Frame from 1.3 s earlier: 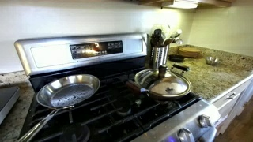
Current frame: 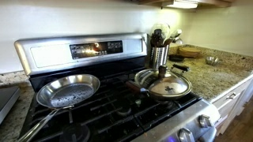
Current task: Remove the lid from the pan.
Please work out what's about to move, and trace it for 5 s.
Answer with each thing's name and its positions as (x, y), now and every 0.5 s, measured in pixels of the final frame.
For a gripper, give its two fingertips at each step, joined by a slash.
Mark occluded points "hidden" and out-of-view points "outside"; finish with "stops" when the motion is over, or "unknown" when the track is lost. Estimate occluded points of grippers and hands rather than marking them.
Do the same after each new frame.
gripper: outside (238, 21)/(231, 21) (214, 32)/(204, 34) (213, 40)/(202, 44) (209, 44)/(198, 49) (195, 53)/(185, 59) (185, 60)/(175, 66) (177, 65)/(168, 71) (172, 66)/(164, 72) (169, 66)/(161, 73) (164, 68)/(159, 74)

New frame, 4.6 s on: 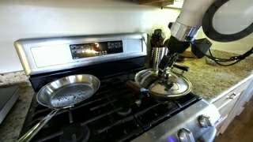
shiny metal lid with dark knob: (163, 82) (163, 82) (164, 81) (167, 76) (177, 62) (192, 56) (197, 59) (203, 62) (203, 66) (194, 74) (194, 77)
gripper: (168, 66)/(160, 74) (164, 69)/(159, 73) (163, 70)/(159, 73) (167, 64)/(162, 67) (177, 50)/(172, 52) (195, 46)/(189, 48) (211, 49)/(205, 50) (215, 51)/(208, 52) (205, 60)/(198, 60) (196, 66)/(190, 67) (197, 69)/(191, 70)

